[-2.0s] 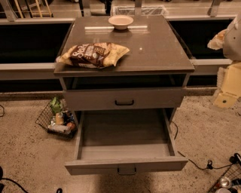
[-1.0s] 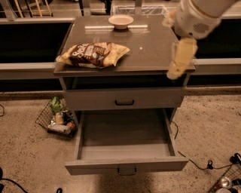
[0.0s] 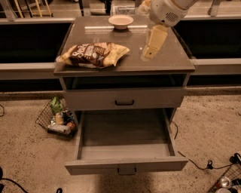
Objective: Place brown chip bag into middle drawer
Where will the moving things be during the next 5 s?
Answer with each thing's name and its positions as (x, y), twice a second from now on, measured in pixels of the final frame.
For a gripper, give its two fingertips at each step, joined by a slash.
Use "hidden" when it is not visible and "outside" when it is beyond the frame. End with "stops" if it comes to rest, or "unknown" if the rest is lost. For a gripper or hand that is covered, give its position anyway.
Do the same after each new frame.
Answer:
brown chip bag: (94, 55) (94, 55) (94, 55) (94, 55) (94, 55) (93, 56) (93, 56) (95, 57) (105, 56) (111, 56) (111, 59)
robot gripper with yellow fingers: (145, 59)/(139, 11) (133, 60)/(128, 16) (112, 63)/(109, 23) (103, 66)/(102, 29) (93, 69)/(94, 34) (86, 72)/(88, 40) (84, 71)/(85, 46) (87, 66)/(88, 49) (96, 59)/(99, 46) (103, 56)/(105, 44) (103, 59)/(105, 46)

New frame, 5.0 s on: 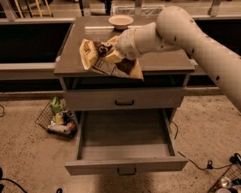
brown chip bag: (111, 59) (110, 80) (111, 110) (115, 117) (125, 135) (129, 145) (130, 147) (132, 142) (133, 136) (133, 136) (134, 138)
robot gripper with yellow fingers: (103, 59)/(105, 46) (103, 80)/(105, 66) (102, 109)/(104, 97) (107, 115)/(109, 103) (117, 132)/(119, 121) (122, 141)/(124, 131) (123, 143)/(125, 133) (125, 137)/(127, 129) (128, 131)/(130, 125) (127, 130)/(131, 124) (125, 132)/(131, 123)

